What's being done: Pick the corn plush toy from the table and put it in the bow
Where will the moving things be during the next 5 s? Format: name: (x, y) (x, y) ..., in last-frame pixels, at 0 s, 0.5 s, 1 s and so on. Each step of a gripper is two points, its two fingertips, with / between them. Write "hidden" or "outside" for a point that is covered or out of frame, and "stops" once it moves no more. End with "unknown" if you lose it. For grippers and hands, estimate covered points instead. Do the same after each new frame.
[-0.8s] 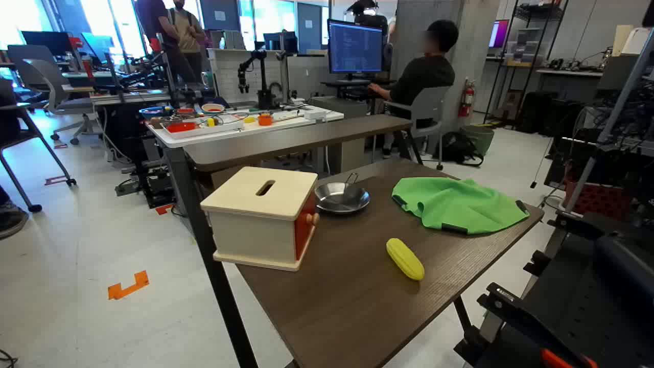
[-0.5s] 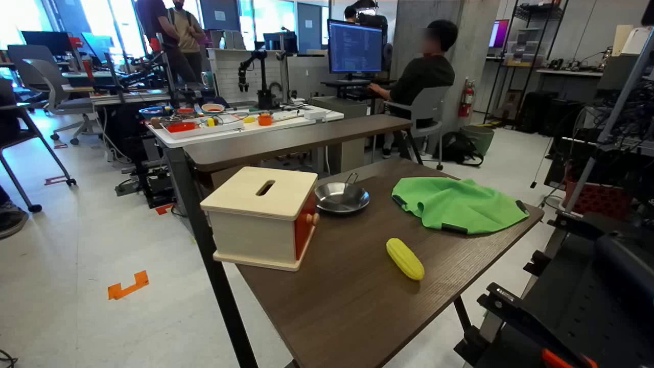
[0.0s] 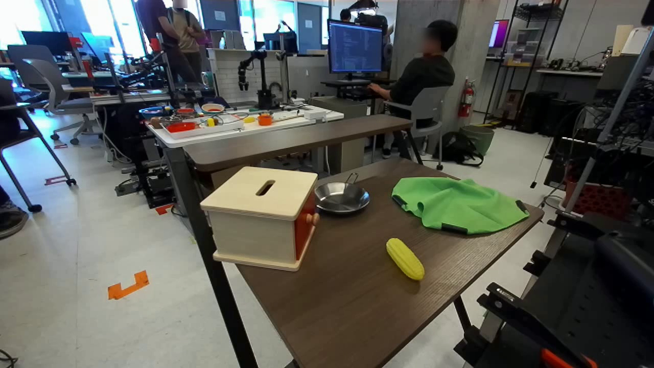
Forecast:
gripper: outside outside outside outside outside outside outside (650, 39)/(631, 4) (558, 124)/(511, 120) (494, 202)/(437, 215) (472, 242)/(414, 260)

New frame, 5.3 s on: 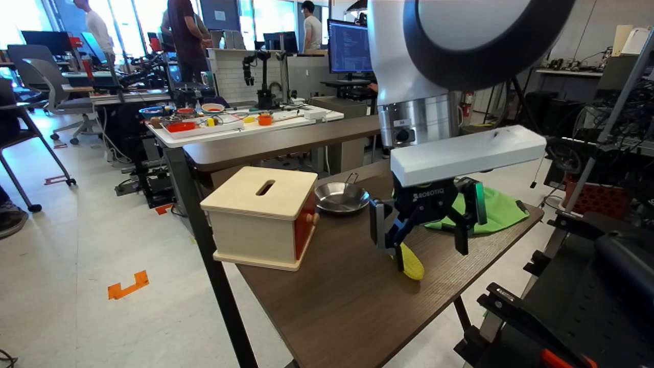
yellow corn plush toy: (406, 259) (406, 259) (405, 257) (406, 244) (414, 212) (411, 177) (388, 166) (368, 168) (359, 173) (351, 179) (348, 186)
gripper: (460, 252)/(403, 267) (447, 257)/(393, 266) (419, 264)/(386, 265) (411, 254)/(396, 251) (421, 221)/(406, 216) (418, 185)/(404, 181) (395, 175)/(382, 172) (372, 175)/(360, 173) (365, 183)/(353, 180) (357, 186)/(345, 183) (352, 191)/(337, 187)

